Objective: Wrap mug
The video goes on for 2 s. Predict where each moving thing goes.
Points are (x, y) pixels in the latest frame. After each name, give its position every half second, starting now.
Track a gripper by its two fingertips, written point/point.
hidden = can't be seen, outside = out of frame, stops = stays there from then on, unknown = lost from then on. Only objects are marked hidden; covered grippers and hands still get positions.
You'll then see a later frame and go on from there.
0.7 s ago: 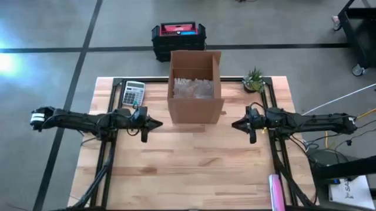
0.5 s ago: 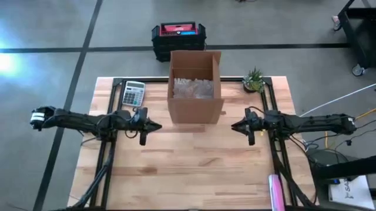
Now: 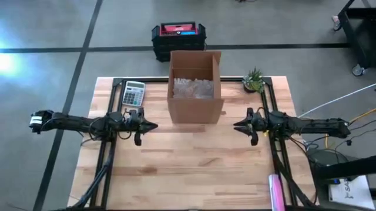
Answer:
left gripper: (158, 125)/(158, 127) (153, 126)/(153, 128) (149, 127)/(149, 129) (151, 129)/(151, 130) (152, 130)/(152, 131)

